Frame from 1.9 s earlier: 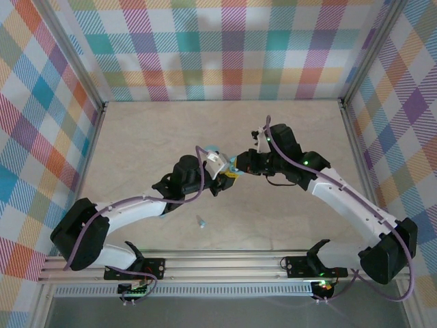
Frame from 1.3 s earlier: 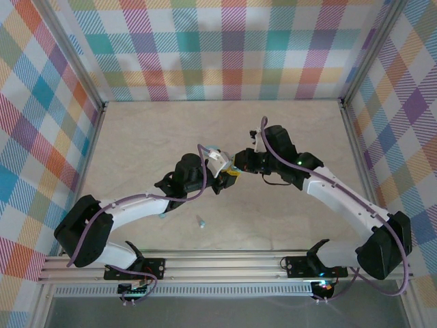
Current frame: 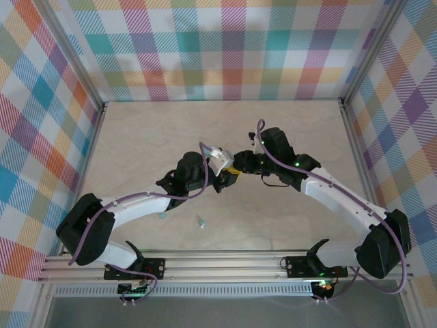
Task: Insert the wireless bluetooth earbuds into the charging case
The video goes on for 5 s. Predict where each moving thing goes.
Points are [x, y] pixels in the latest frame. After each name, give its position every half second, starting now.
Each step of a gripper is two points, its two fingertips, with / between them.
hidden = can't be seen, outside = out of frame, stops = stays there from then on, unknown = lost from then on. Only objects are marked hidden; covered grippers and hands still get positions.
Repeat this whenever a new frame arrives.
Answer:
light blue charging case: [237, 163] [238, 163] [239, 163] [238, 169] [238, 174] [238, 174] [239, 173] [237, 166] [236, 163] [236, 162] [241, 158]
light blue earbud: hidden hidden [242, 165] [241, 171] [241, 176] [242, 176] hidden hidden hidden hidden hidden
robot's left gripper: [236, 166]/[240, 172] [236, 167]/[240, 172] [235, 166]/[239, 172] [233, 173]/[236, 179] [233, 175]/[235, 183] [234, 173]/[236, 180] [234, 173]/[236, 179] [232, 167]/[235, 173] [235, 162]/[238, 167] [234, 159]/[239, 169] [218, 156]/[232, 177]
robot's right gripper: [234, 161]/[238, 162] [238, 160]/[244, 161] [243, 149]/[250, 149] [239, 150]/[246, 150] [236, 155]/[241, 155] [237, 164]/[240, 164] [242, 165]/[250, 167] [237, 162]/[245, 168] [233, 158]/[239, 164] [232, 158]/[235, 162] [237, 154]/[240, 158]

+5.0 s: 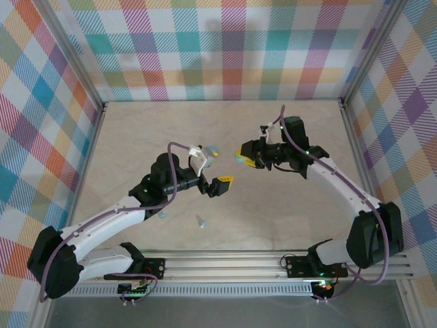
light blue charging case: [241, 158] [238, 167] [243, 161] stops
light blue charging case: [211, 150] [211, 150] [211, 150] [211, 150] hidden hidden hidden [211, 150] [210, 154] [218, 162] [217, 164]
robot's left gripper: [218, 156]/[232, 177] [191, 164]/[212, 178] [180, 168]/[203, 180] [180, 170]/[202, 181] [171, 172]/[195, 177] [167, 179]/[190, 178] [169, 182]/[190, 179] [167, 182]/[188, 178] [163, 181]/[184, 177] [165, 179]/[186, 180] [181, 168]/[197, 182]
robot's right gripper: [237, 154]/[240, 158] [233, 165]/[237, 168] [237, 160]/[245, 164] [243, 162]/[254, 166] [231, 145]/[242, 145] [205, 146]/[215, 140] [205, 152]/[212, 142] [209, 158]/[214, 147] [211, 161]/[213, 154] [217, 169]/[220, 162] [219, 172]/[221, 165]

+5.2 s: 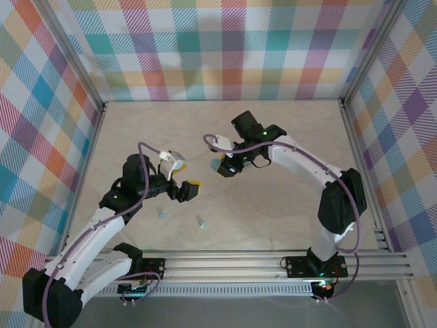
light blue charging case: [217, 165] [216, 178] [217, 181] [216, 182] [216, 182] [215, 181] [216, 181] [216, 181] [215, 179] [213, 177] [212, 176]
robot's left gripper: [187, 167]/[201, 183] [197, 170]/[206, 189] [203, 170]/[209, 189] [210, 175]/[214, 191] [212, 177]/[215, 191] [214, 180]/[215, 189] [213, 180]/[214, 186] [210, 180]/[212, 187] [210, 180]/[212, 186] [209, 179]/[210, 185] [207, 177]/[210, 183]
robot's right gripper: [218, 172]/[220, 164] [218, 185]/[218, 176] [219, 189]/[219, 179] [219, 190]/[218, 181] [218, 191]/[217, 181] [218, 189]/[217, 179] [217, 191]/[216, 173] [226, 185]/[228, 163] [220, 186]/[222, 165] [219, 181]/[222, 162] [218, 175]/[223, 156]

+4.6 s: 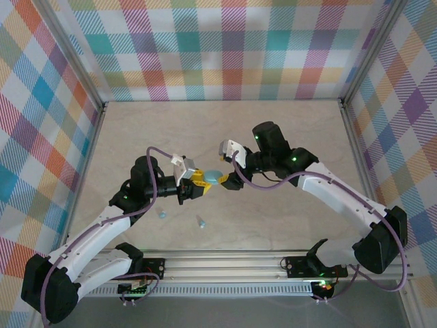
light blue charging case: [213, 176] [212, 176] [211, 175] [209, 172] [207, 169] [201, 168] [193, 168] [185, 170] [181, 171] stops
robot's left gripper: [208, 178]/[210, 184] [207, 177]/[209, 183] [207, 179]/[209, 185] [207, 177]/[209, 183] [203, 174]/[206, 179] [197, 173]/[201, 177] [190, 175]/[194, 178] [181, 177]/[186, 179] [179, 177]/[184, 179] stops
robot's right gripper: [219, 179]/[222, 160] [218, 174]/[223, 155] [220, 167]/[228, 149] [220, 165]/[229, 148] [222, 168]/[231, 152] [228, 174]/[239, 164] [228, 194]/[241, 191] [217, 216]/[226, 214] [198, 222]/[206, 220] [198, 228]/[207, 224] [199, 226]/[207, 223]

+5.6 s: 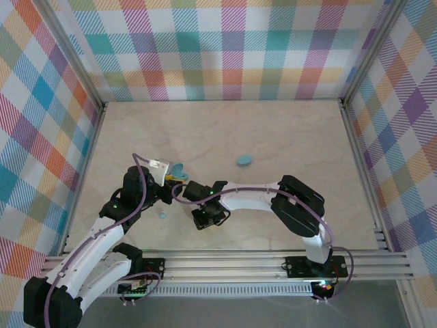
light blue charging case: [178, 173] [180, 173] [188, 175] [198, 174] [195, 175] [192, 177] stops
robot's left gripper: [176, 179]/[181, 181] [178, 180]/[183, 182] [185, 182]/[189, 184] [194, 180]/[198, 183] [192, 178]/[196, 182] [188, 184]/[192, 187] stops
robot's right gripper: [201, 225]/[207, 223] [208, 218]/[213, 216] [224, 204]/[229, 202] [226, 181]/[232, 178] [223, 193]/[229, 189] [224, 200]/[227, 194] [223, 206]/[226, 198] [223, 205]/[226, 199] [225, 202]/[227, 199] [229, 191]/[230, 190] [229, 181]/[230, 180]

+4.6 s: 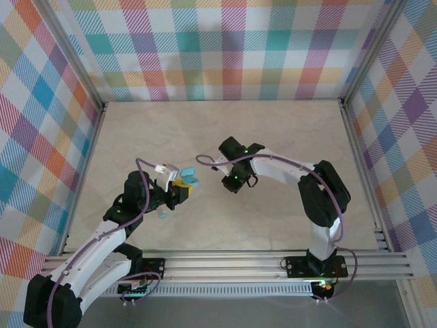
light blue charging case: [189, 177] [193, 178] [198, 178] [199, 178] [200, 178] [198, 178] [196, 179] [197, 178] [198, 178] [198, 176] [199, 174]
robot's left gripper: [186, 184]/[190, 187] [189, 184]/[193, 187] [197, 184]/[200, 188] [198, 182]/[201, 187] [199, 182]/[201, 188] [197, 182]/[200, 187] [196, 182]/[199, 187] [197, 184]/[200, 190] [197, 184]/[200, 189] [196, 182]/[199, 187] [196, 180]/[199, 185]
robot's right gripper: [229, 187]/[230, 186] [229, 181]/[230, 180] [217, 171]/[218, 170] [211, 174]/[212, 172] [205, 176]/[206, 174] [204, 172]/[205, 171] [203, 175]/[204, 173] [202, 181]/[204, 177] [199, 184]/[203, 176] [199, 179]/[205, 170] [213, 170]/[217, 167]

